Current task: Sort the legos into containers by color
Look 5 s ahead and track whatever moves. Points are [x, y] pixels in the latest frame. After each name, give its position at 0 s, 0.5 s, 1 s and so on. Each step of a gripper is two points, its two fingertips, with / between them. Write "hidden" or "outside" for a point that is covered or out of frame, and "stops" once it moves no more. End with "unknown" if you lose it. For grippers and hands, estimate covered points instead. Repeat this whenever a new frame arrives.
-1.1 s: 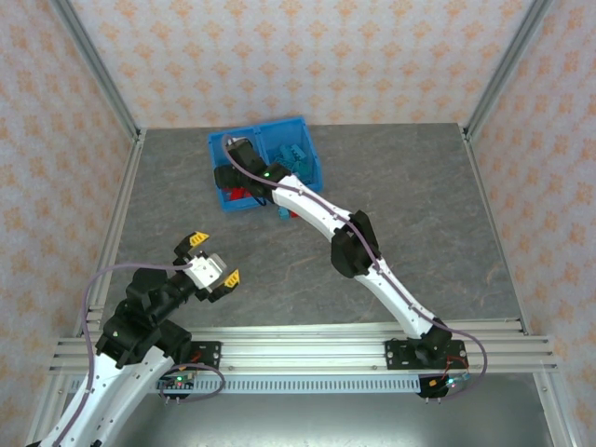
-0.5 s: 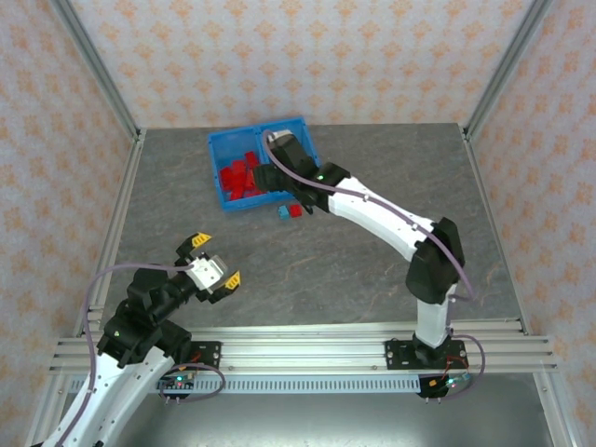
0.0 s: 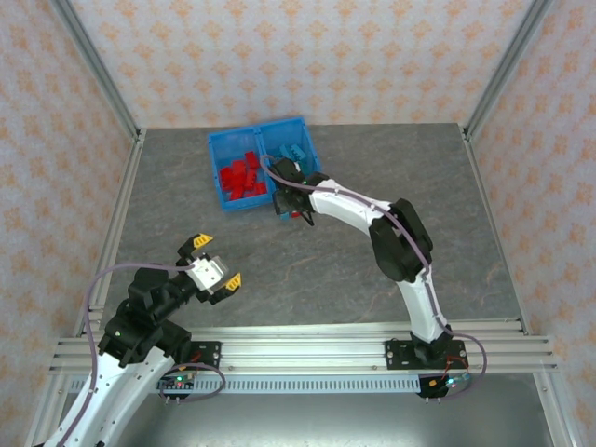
small teal lego brick: [283, 212] [283, 212] hidden hidden hidden hidden hidden [288, 153] stops
robot's left gripper: [214, 240]/[238, 272] [213, 240]/[238, 272] [213, 240]/[237, 272] [213, 240]/[238, 272] [215, 241]/[239, 273] [215, 242]/[239, 274] [209, 234]/[240, 258] [254, 216]/[283, 215] [281, 219]/[302, 216] [291, 212]/[307, 209] [292, 216]/[301, 215]
robot's right gripper: [282, 203]/[300, 199] [278, 206]/[292, 203] [277, 213]/[285, 211] [280, 214]/[286, 212] [286, 177]/[293, 175] [283, 148]/[292, 147] [287, 149]/[304, 147] [329, 199]/[357, 196] [353, 234]/[382, 235] [356, 238]/[386, 239] [356, 238]/[386, 239]

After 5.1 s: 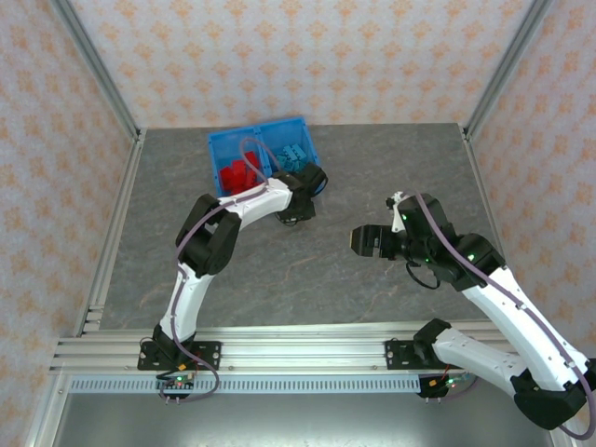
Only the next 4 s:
robot's left gripper: [291, 216]/[300, 215] [241, 166]/[250, 162] [231, 164]/[246, 158] [216, 163]/[243, 153] [186, 218]/[222, 214] [166, 233]/[204, 229] [169, 236]/[205, 232] [180, 211]/[212, 209] [182, 208]/[214, 207]
robot's right gripper: [356, 238]/[386, 239] [355, 236]/[385, 237] [360, 236]/[389, 239] [381, 228]/[417, 235] [419, 218]/[453, 230] [417, 210]/[448, 223] [413, 205]/[444, 217] stops

